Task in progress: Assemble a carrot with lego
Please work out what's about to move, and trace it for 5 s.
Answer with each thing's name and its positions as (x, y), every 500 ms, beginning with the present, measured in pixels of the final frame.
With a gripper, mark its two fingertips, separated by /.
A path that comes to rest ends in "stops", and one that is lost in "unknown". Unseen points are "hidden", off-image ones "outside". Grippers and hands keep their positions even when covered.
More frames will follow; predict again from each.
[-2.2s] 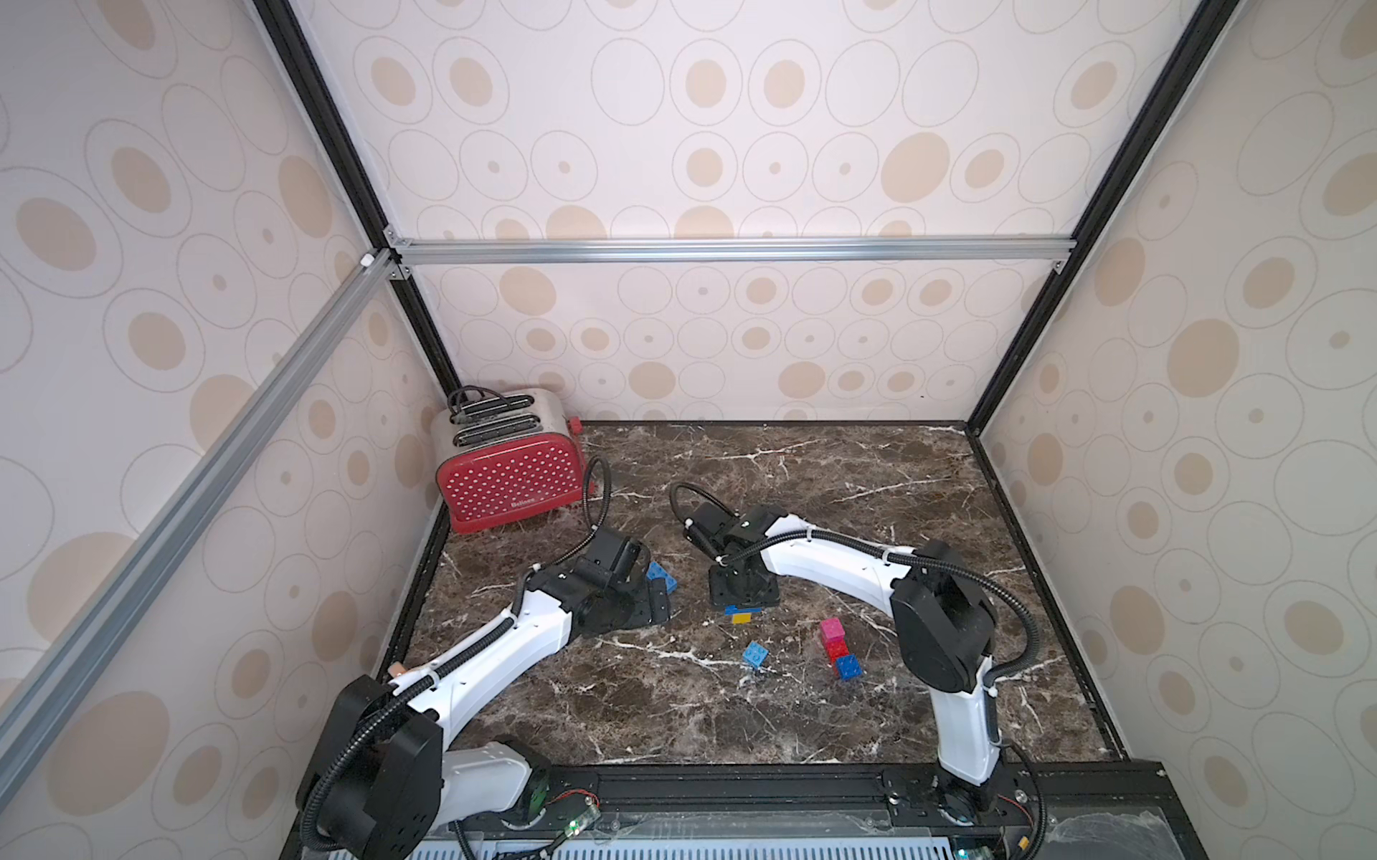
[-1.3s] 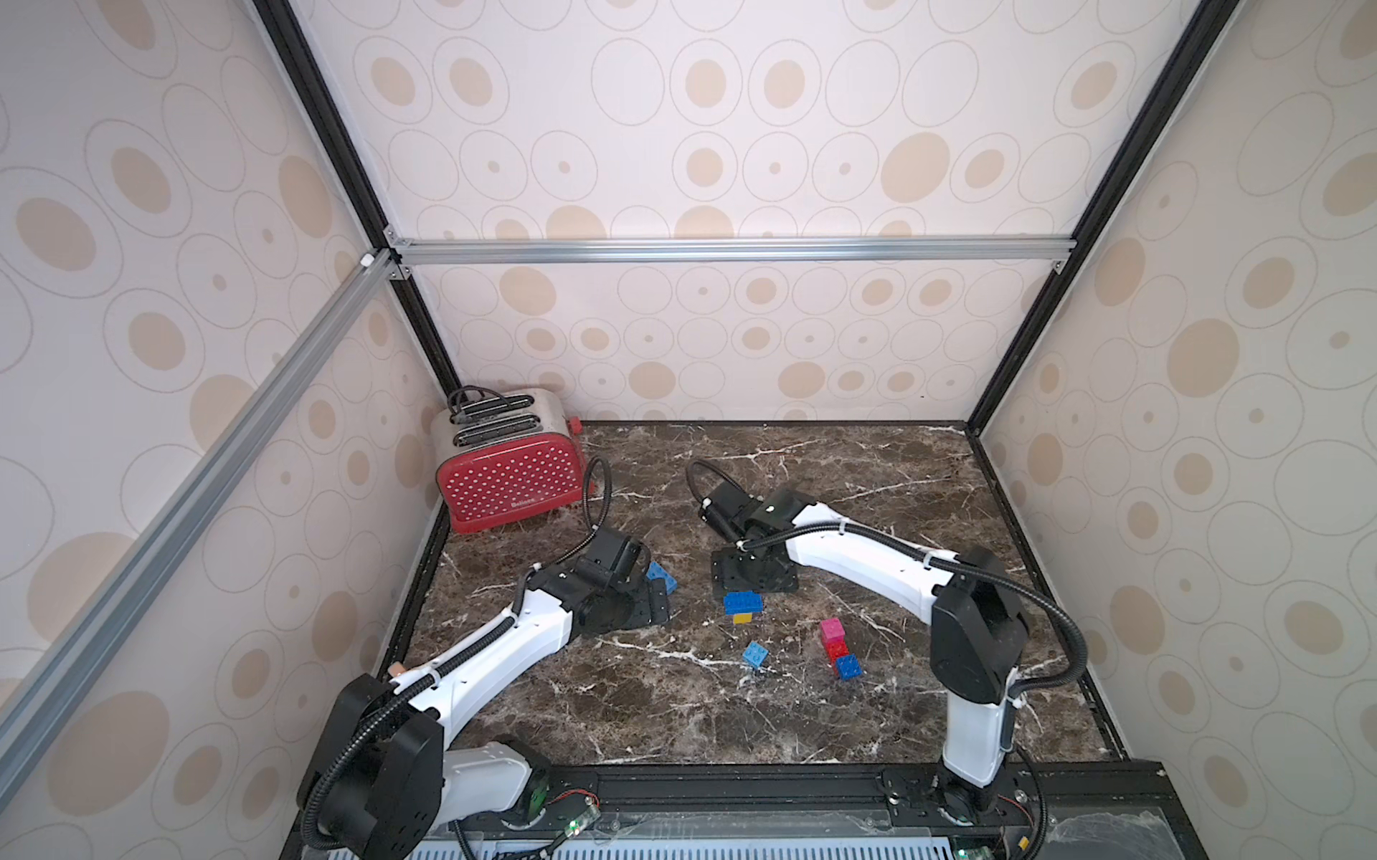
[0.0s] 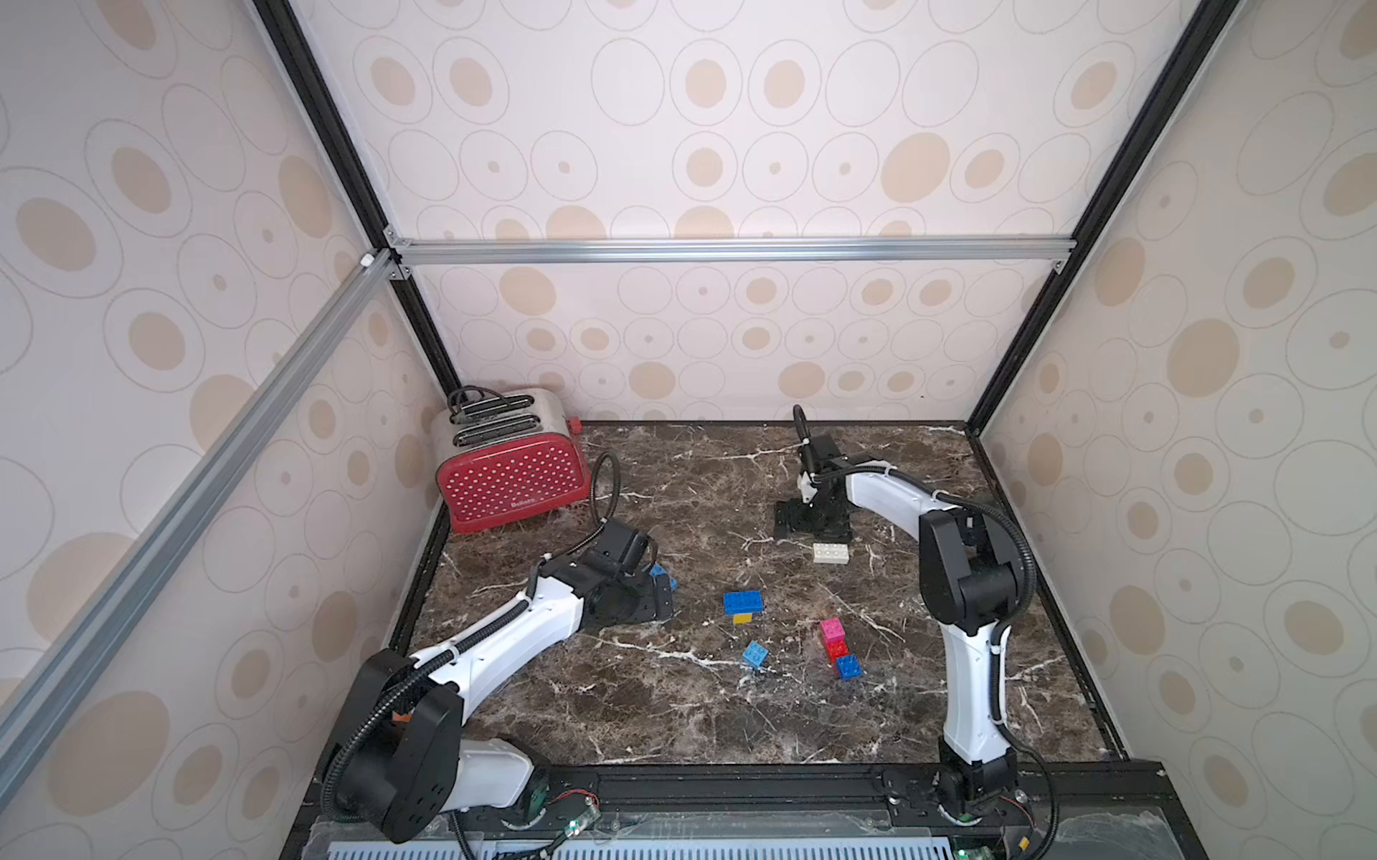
long white lego brick: (830, 553) (830, 563) (830, 563) (830, 563) (827, 564) (795, 575) (748, 589) stops
robot's right gripper: (772, 533)/(817, 537) (788, 534)/(837, 534) (801, 548)/(848, 547) (810, 555)/(848, 554) (811, 558)/(843, 558) (777, 558)/(810, 560) (721, 581)/(755, 580) stops

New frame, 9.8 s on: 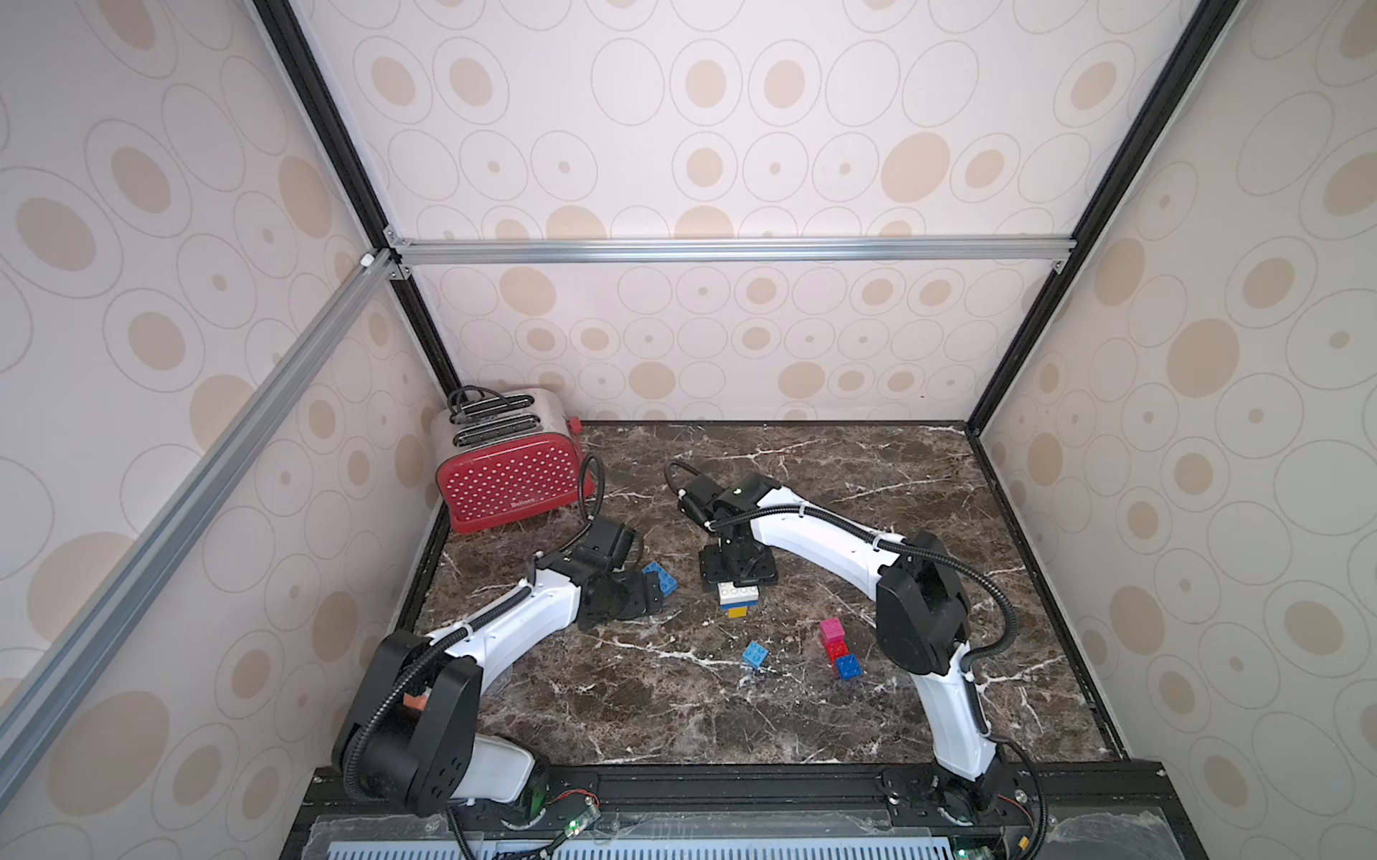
long light blue lego brick: (658, 578) (660, 579) (667, 580) (669, 580) (669, 580) (669, 578) (669, 576) hidden (721, 585) (740, 572) (738, 579)
robot's left gripper: (607, 612)/(658, 600) (610, 589)/(658, 582) (630, 580)/(677, 574) (647, 568)/(688, 568) (647, 577)/(685, 585) (646, 577)/(685, 585) (650, 575)/(684, 582) (648, 569)/(681, 573) (698, 585)/(735, 580) (724, 577)/(761, 570) (717, 582)/(754, 576)
robot's right gripper: (712, 587)/(754, 584) (708, 566)/(757, 564) (722, 564)/(775, 562) (721, 562)/(774, 561) (725, 558)/(779, 558) (730, 559)/(785, 560) (731, 559)/(786, 560) (748, 560)/(802, 566) (777, 571)/(826, 584) (792, 571)/(839, 588) (794, 573)/(841, 590)

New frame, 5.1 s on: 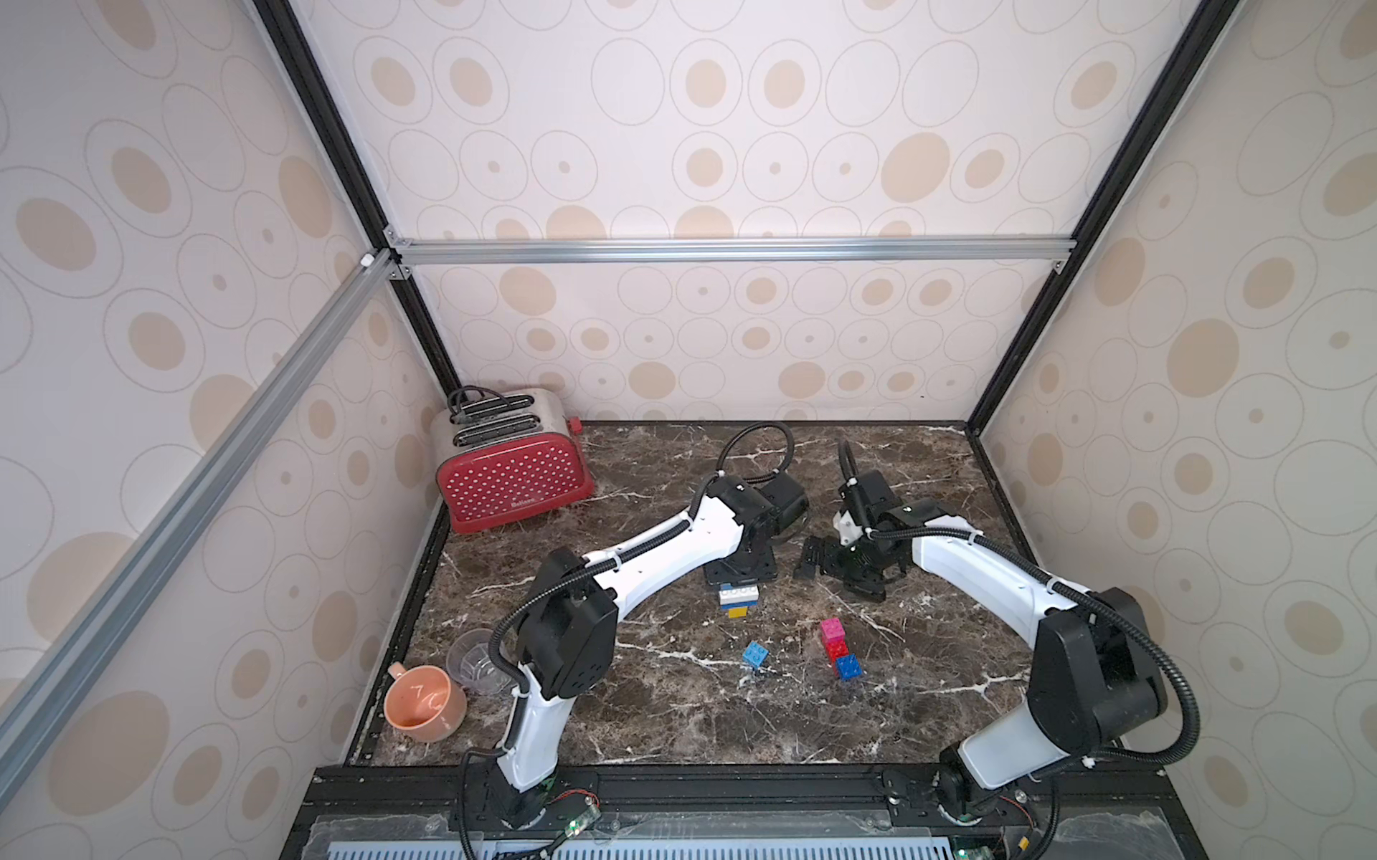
robot's left gripper: (718, 583)/(755, 577) (719, 586)/(755, 581) (721, 588)/(757, 583) (722, 590)/(757, 584) (722, 592)/(758, 589) (720, 594)/(756, 594) (713, 602)/(754, 602) (705, 606)/(753, 608) (707, 588)/(765, 588) (660, 596)/(720, 594) (629, 604)/(688, 599)
robot's right gripper: (795, 574)/(842, 592) (798, 575)/(845, 593) (799, 576)/(846, 593) (800, 576)/(847, 594) (801, 576)/(848, 594) (802, 578)/(849, 596) (803, 575)/(851, 593) (803, 575)/(851, 593) (801, 584)/(851, 599) (747, 663)/(789, 648) (737, 667)/(768, 643)

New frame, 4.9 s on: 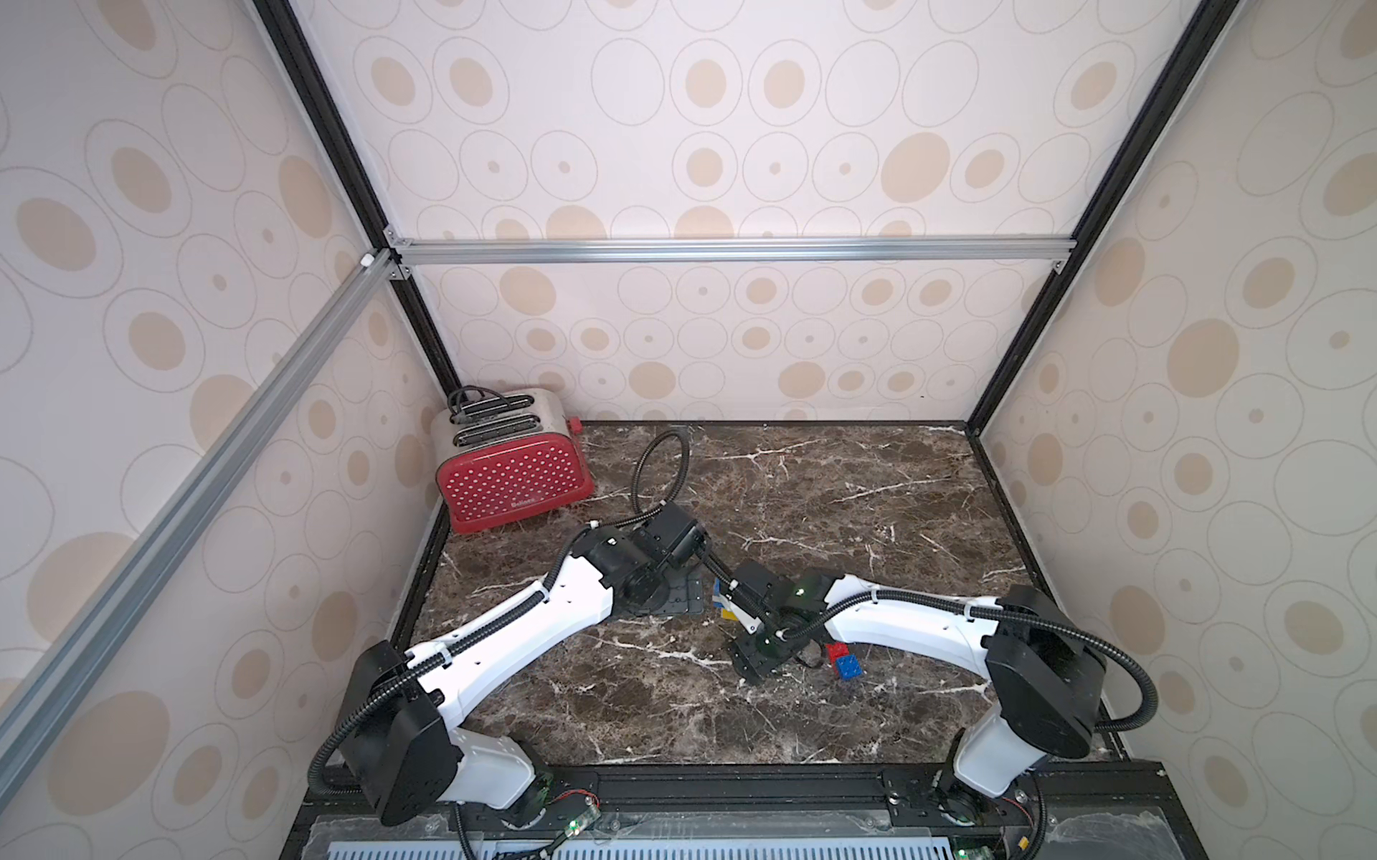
robot's left gripper: (630, 601)/(690, 596) (626, 605)/(685, 599) (621, 605)/(681, 599) (622, 604)/(682, 598) (622, 602)/(678, 593) (611, 589)/(666, 578) (610, 594)/(665, 584) stops
robot's right gripper: (738, 668)/(770, 645) (734, 657)/(757, 638) (738, 654)/(760, 637) (747, 652)/(771, 636) (756, 644)/(790, 643) (735, 653)/(769, 665) (738, 646)/(769, 663) (749, 649)/(772, 662) (754, 650)/(778, 662) (760, 652)/(776, 659) (761, 632)/(778, 640)

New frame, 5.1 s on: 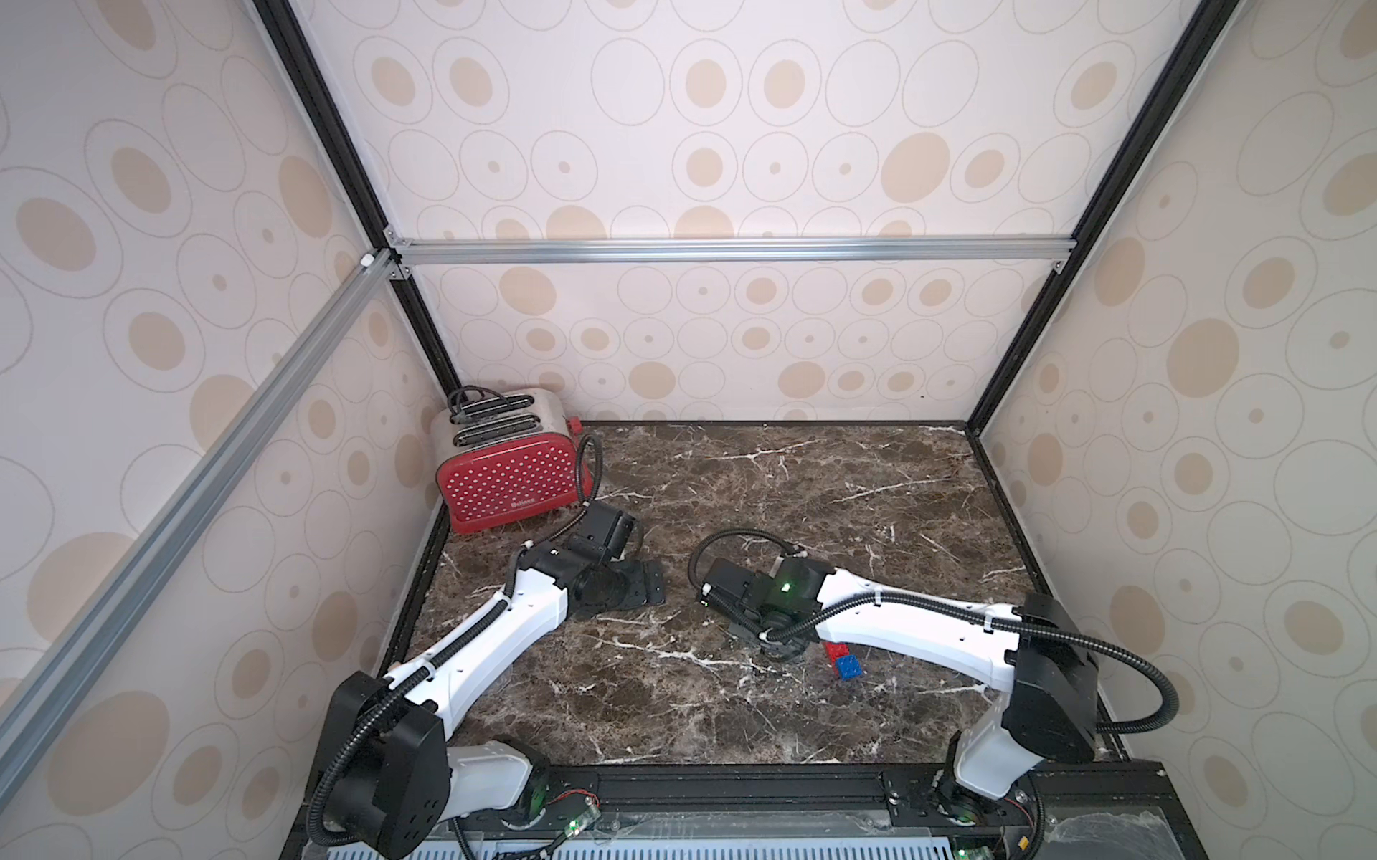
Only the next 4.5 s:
robot's right gripper: (755, 619)/(772, 626) (723, 572)/(740, 579) (728, 572)/(744, 579) (722, 573)/(738, 581) stops

